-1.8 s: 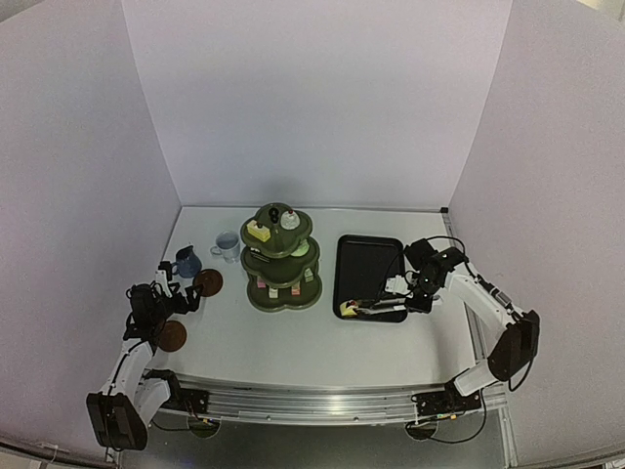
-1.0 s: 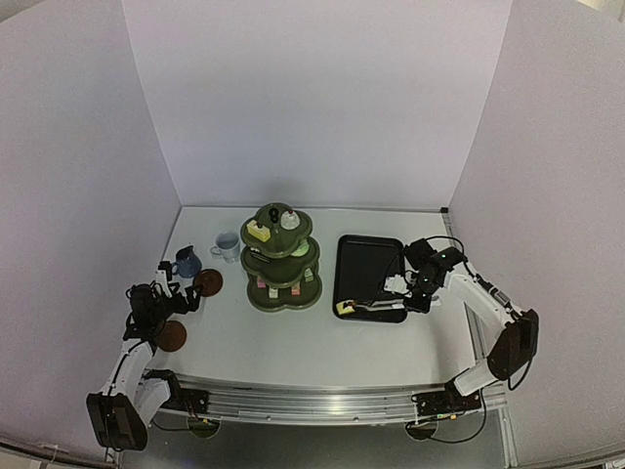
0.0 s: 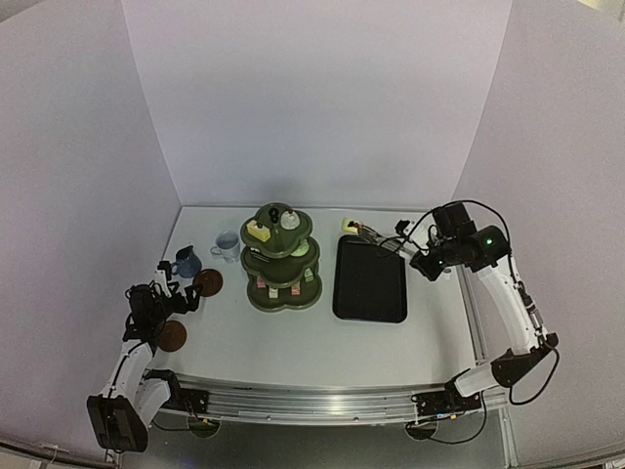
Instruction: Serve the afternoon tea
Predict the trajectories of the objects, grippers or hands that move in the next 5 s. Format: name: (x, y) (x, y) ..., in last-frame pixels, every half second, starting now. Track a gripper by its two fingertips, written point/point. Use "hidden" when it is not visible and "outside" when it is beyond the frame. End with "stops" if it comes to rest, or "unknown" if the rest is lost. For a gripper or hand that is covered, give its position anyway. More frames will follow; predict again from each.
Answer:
yellow cake slice: (351, 226) (314, 221) (287, 221) (284, 227) (285, 231) stops
metal tongs: (397, 247) (367, 244) (344, 243) (341, 247) (340, 250) (340, 251) (348, 242) (393, 242) (394, 278) (390, 296) (390, 299)
right gripper: (415, 250)/(410, 260) (387, 248)/(383, 258) (364, 247)/(359, 257) (357, 249)/(352, 259) (354, 251)/(349, 261) (353, 251)/(348, 262) (360, 242)/(354, 253) (401, 243)/(389, 248) (402, 288)/(388, 290) (397, 308)/(384, 309) (399, 300)/(377, 301)

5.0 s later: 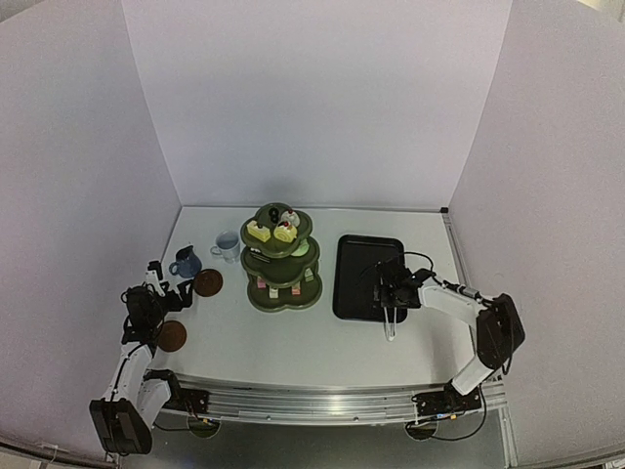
brown wooden coaster: (171, 336) (171, 336) (171, 336) (171, 336) (170, 334) (169, 332) (169, 331) (180, 332) (201, 334) (221, 336) (223, 336)
left gripper: (183, 283)/(192, 282) (159, 285)/(169, 284) (160, 294)/(170, 294) (164, 289)/(173, 292) (162, 304)/(167, 309) (161, 319)/(162, 325) (161, 325)/(161, 330) (194, 326)/(194, 333) (254, 328)/(255, 337) (313, 330)/(316, 341) (276, 331)/(277, 343)
right gripper: (399, 299)/(377, 300) (448, 258)/(437, 275) (436, 279)/(431, 298) (428, 279)/(428, 300) (428, 278)/(429, 300) (428, 277)/(430, 300) (428, 278)/(431, 302) (430, 279)/(434, 303) (434, 279)/(438, 303) stops

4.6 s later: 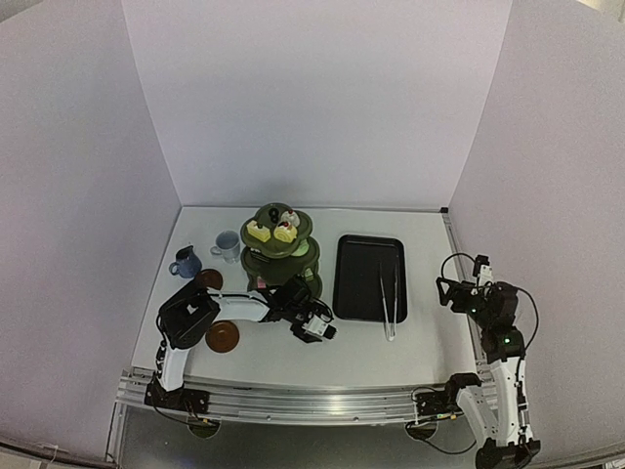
brown wooden coaster: (223, 336) (223, 336) (223, 336) (226, 338) (239, 340) (278, 339) (306, 341) stops
left gripper: (317, 330)/(320, 341) (269, 331)/(271, 343) (221, 333)/(221, 345) (202, 335)/(201, 347) (225, 338)/(222, 347) (263, 336)/(261, 345) (282, 336)/(281, 344) (257, 323)/(260, 334) (237, 310)/(239, 320) (216, 297)/(218, 307) (208, 296)/(209, 307)
right gripper: (438, 278)/(442, 304) (437, 277)/(442, 302) (435, 276)/(442, 300) (434, 275)/(443, 299) (433, 277)/(442, 300) (412, 297)/(419, 313) (379, 312)/(377, 329) (367, 295)/(366, 312) (366, 284)/(365, 300) (365, 273)/(364, 288) (362, 271)/(361, 287)

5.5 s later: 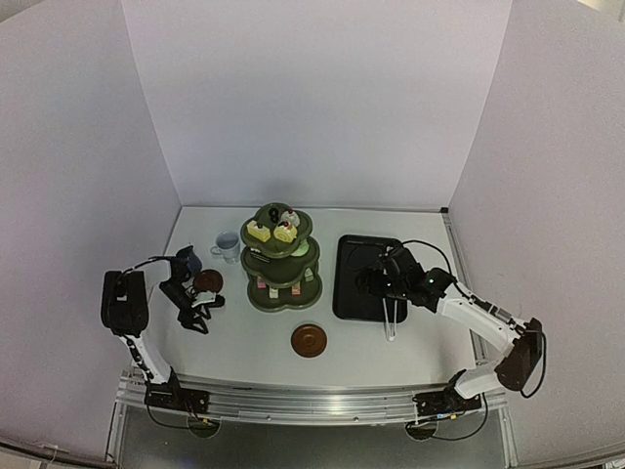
dark brown wooden coaster: (207, 282) (207, 282) (214, 298) (227, 330) (238, 338) (247, 335) (251, 336) stops
left gripper: (207, 320)/(207, 332) (207, 294)/(207, 304) (209, 308)/(209, 318) (219, 339)/(216, 349) (233, 344)/(230, 355) (242, 341)/(240, 351) (243, 343)/(241, 353) (243, 342)/(241, 353) (236, 321)/(235, 332) (208, 278)/(212, 289) (210, 254)/(213, 262)

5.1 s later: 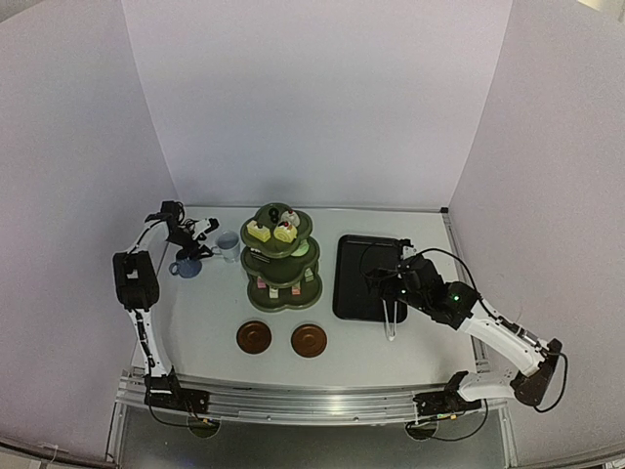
light blue cup: (228, 246) (228, 246) (228, 246) (227, 257) (225, 292) (278, 325) (308, 328) stops
left gripper: (211, 248)/(213, 255) (216, 249)/(218, 256) (219, 251)/(221, 254) (216, 261)/(218, 265) (211, 295)/(212, 298) (261, 323)/(261, 327) (294, 328)/(294, 332) stops
right gripper: (369, 273)/(368, 290) (369, 273)/(368, 290) (369, 273)/(368, 290) (369, 273)/(368, 290) (370, 273)/(369, 290) (377, 278)/(376, 296) (386, 290)/(385, 309) stops

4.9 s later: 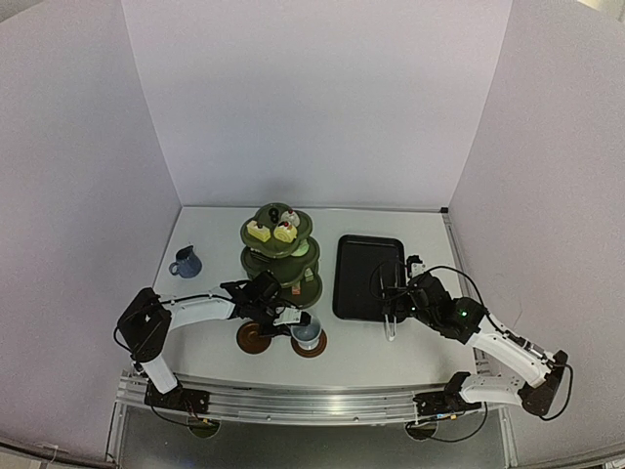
dark blue pitcher: (186, 262) (186, 262) (186, 262) (186, 262) (186, 262) (186, 262) (194, 271) (206, 284) (218, 298) (242, 334) (247, 334)
left gripper: (290, 331)/(290, 336) (292, 331)/(292, 335) (289, 327)/(288, 338) (258, 311)/(260, 322) (209, 285)/(214, 294) (183, 270)/(186, 278) (181, 274)/(184, 280) (192, 285)/(194, 290) (202, 297)/(204, 301) (227, 328)/(227, 332) (233, 326)/(232, 330)

